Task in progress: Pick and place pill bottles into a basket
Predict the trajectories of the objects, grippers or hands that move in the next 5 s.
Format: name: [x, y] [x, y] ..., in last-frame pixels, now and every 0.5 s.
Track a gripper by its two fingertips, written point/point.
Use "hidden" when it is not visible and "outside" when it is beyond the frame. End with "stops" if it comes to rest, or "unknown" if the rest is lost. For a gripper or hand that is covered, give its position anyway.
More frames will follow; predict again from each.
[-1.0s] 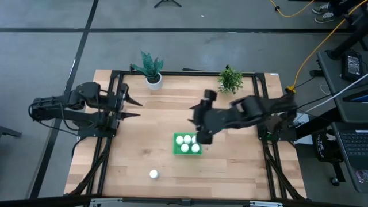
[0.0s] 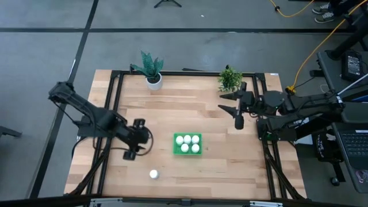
white pill bottle: [154, 174] [154, 174] [154, 174] hidden hidden hidden hidden hidden [173, 143] [175, 143] [177, 144]
robot's left gripper: [147, 140]/[145, 148] [147, 155]/[146, 167] [153, 161]/[153, 174] [157, 167]/[156, 181] [157, 166]/[157, 179] [156, 168]/[155, 180] [155, 170]/[155, 177] [160, 155]/[160, 162] [169, 140]/[168, 147] [174, 138]/[173, 145] [176, 141]/[175, 148]
robot's right gripper: [218, 106]/[219, 97] [217, 111]/[218, 101] [218, 115]/[217, 105] [218, 116]/[217, 107] stops

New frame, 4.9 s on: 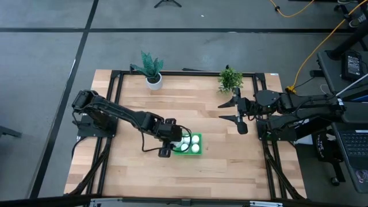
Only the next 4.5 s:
white pill bottle: [177, 143] [177, 146] [178, 149] [178, 150] [178, 151] [178, 149] [178, 153] [179, 157] stops
green plastic basket: [187, 144] [187, 144] [187, 144] [187, 144] [186, 145] [186, 145] [187, 149] [187, 152] stops
white pill bottle: [179, 140] hidden hidden hidden hidden hidden hidden [179, 148] stops
white pill bottle: [187, 140] [187, 140] [187, 140] [187, 140] [186, 140] [185, 140] [186, 145] [187, 149] stops
white pill bottle: [195, 140] [195, 140] [195, 140] [195, 140] [193, 140] [193, 140] [194, 144] [195, 148] stops
white pill bottle: [185, 148] [185, 148] [186, 148] [186, 148] [186, 149] [186, 149] [186, 154] [187, 158] stops
white pill bottle: [195, 148] [195, 148] [195, 148] [195, 149] [194, 149] [194, 149] [195, 153] [195, 157] stops
robot's left gripper: [176, 139]/[175, 146] [177, 145]/[176, 152] [177, 147]/[176, 153] [178, 145]/[176, 152] [178, 147]/[177, 154] [178, 146]/[176, 156] [180, 145]/[178, 156] [182, 126]/[181, 139] [142, 68]/[148, 83] [133, 91]/[136, 102]
robot's right gripper: [219, 117]/[218, 108] [219, 117]/[218, 108] [219, 117]/[218, 108] [219, 118]/[218, 108] [219, 118]/[218, 109] [219, 118]/[219, 109] [219, 118]/[219, 109] [219, 118]/[219, 109] [227, 109]/[227, 100] [237, 108]/[238, 101]

